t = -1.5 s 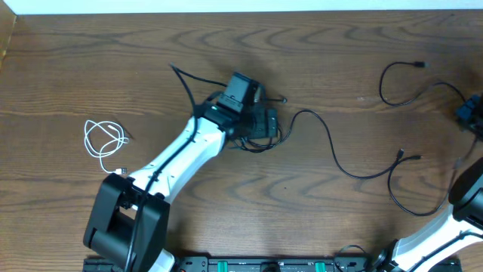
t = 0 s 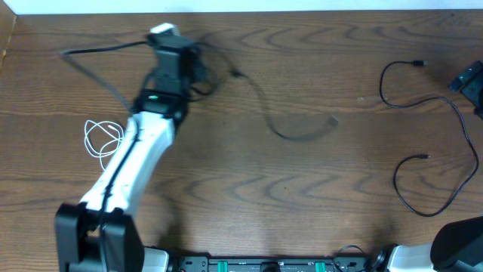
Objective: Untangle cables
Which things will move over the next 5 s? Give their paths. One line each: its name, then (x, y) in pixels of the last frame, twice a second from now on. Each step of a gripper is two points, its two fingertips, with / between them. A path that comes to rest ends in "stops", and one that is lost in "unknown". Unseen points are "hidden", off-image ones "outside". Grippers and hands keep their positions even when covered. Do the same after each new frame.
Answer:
long black cable: (230, 87) (221, 84) (212, 81) (204, 79) (200, 79) (169, 73) (113, 52) (124, 59) (153, 75) (182, 90) (182, 90)
robot's left gripper: (184, 57)/(185, 56) (142, 24)/(144, 23) (161, 79)/(192, 69) (182, 69)/(214, 64) (181, 75)/(212, 83) (153, 81)/(154, 81) (84, 42)/(86, 42) (119, 47)/(121, 47) (140, 68)/(164, 71) (144, 56)/(183, 59) (225, 78)/(256, 84)
robot's right gripper: (457, 83)/outside (441, 81)/(474, 109) (435, 92)/(470, 118) (428, 94)/(463, 120) (409, 103)/(445, 126) (406, 111)/(437, 132) (400, 109)/(432, 128) (394, 108)/(426, 126) (393, 108)/(426, 126) (391, 107)/(428, 127) (404, 128)/(434, 156)

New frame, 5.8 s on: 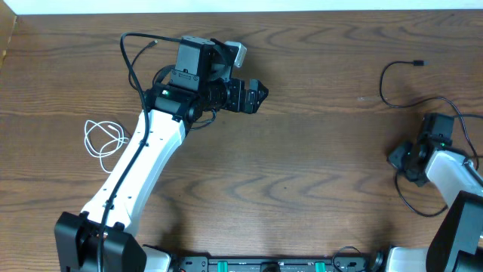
short black cable: (430, 140) (429, 127) (425, 113) (421, 117) (421, 123) (421, 123) (399, 121) (377, 119) (345, 123) (274, 150) (204, 178)
robot's left gripper: (235, 84)/(267, 92) (234, 84)/(267, 92) (234, 84)/(267, 92) (234, 84)/(267, 92) (234, 84)/(267, 92) (234, 84)/(267, 92) (234, 84)/(267, 92) (234, 84)/(267, 92) (234, 71)/(267, 80) (93, 98)/(137, 89) (80, 127)/(122, 110)
robot's right gripper: (400, 164)/(401, 164) (415, 111)/(415, 111) (435, 77)/(435, 77) (415, 94)/(416, 95) (407, 83)/(432, 106) (437, 75)/(457, 100) (421, 102)/(433, 117) (402, 109)/(402, 109) (326, 115)/(326, 115) (240, 159)/(240, 159) (187, 178)/(191, 176)

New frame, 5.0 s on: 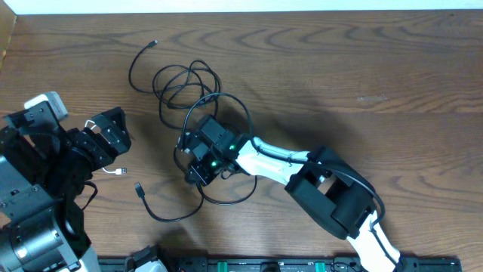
short black cable: (204, 178) (208, 172) (208, 172) (208, 172) (209, 172) (212, 169) (215, 166) (260, 72) (278, 32) (279, 28) (283, 62)
robot's left gripper: (80, 127)/(122, 110) (98, 123)/(136, 109) (151, 118)/(188, 132) (164, 162)/(197, 147) (186, 188)/(211, 169) (197, 195)/(212, 184) (211, 182)/(213, 181) (240, 34)/(241, 34) (247, 62)/(248, 62) (263, 24)/(263, 24) (245, 85)/(246, 84)
robot's right gripper: (187, 178)/(191, 176) (211, 121)/(240, 100) (353, 23)/(417, 13) (336, 32)/(393, 29) (338, 41)/(393, 40) (338, 48)/(392, 47) (343, 55)/(398, 55) (385, 58)/(438, 74) (401, 68)/(454, 87) (400, 69)/(453, 88) (400, 72)/(453, 91)

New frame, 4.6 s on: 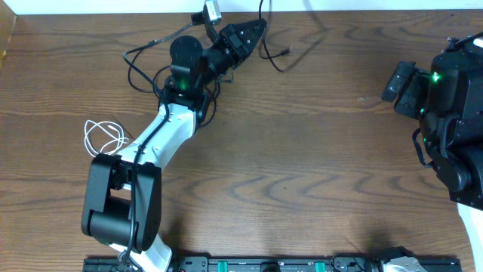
short black cable: (279, 27) (284, 71) (264, 83) (233, 103) (244, 85) (273, 89) (275, 100) stops
robot's left gripper: (262, 26)/(263, 25) (243, 88)/(244, 88) (202, 83)/(203, 82) (145, 77)/(147, 77) outside (290, 62)/(291, 62) (265, 86)/(296, 93) (223, 83)/(263, 91) (202, 111)/(241, 120) stops
robot's right gripper: (400, 69)/(453, 88) (400, 72)/(453, 91) (400, 74)/(453, 92) (397, 74)/(449, 93) (396, 76)/(448, 95) (396, 75)/(448, 94) (392, 76)/(443, 94) (404, 16)/(456, 36) outside (448, 93)/outside (465, 183)/outside

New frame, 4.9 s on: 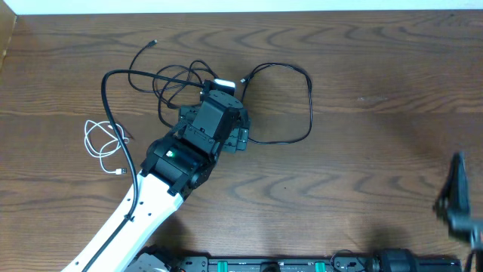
robot's right gripper: (459, 157)/outside outside outside outside (455, 205)/outside (412, 156)/(470, 161) (391, 142)/(439, 147) (377, 146)/(420, 151) (374, 149)/(415, 154) stops

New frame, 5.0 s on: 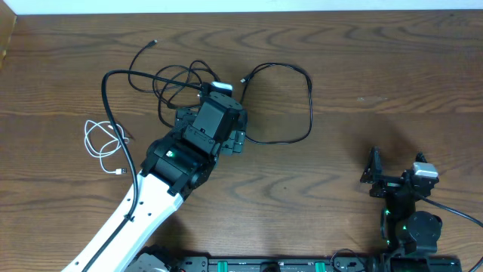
robot's left gripper: (196, 115)/(236, 124) (143, 116)/(187, 113) (114, 168)/(156, 158) (124, 168)/(160, 157) (124, 167)/(158, 154) (123, 161)/(157, 149) (133, 156)/(172, 153) stops

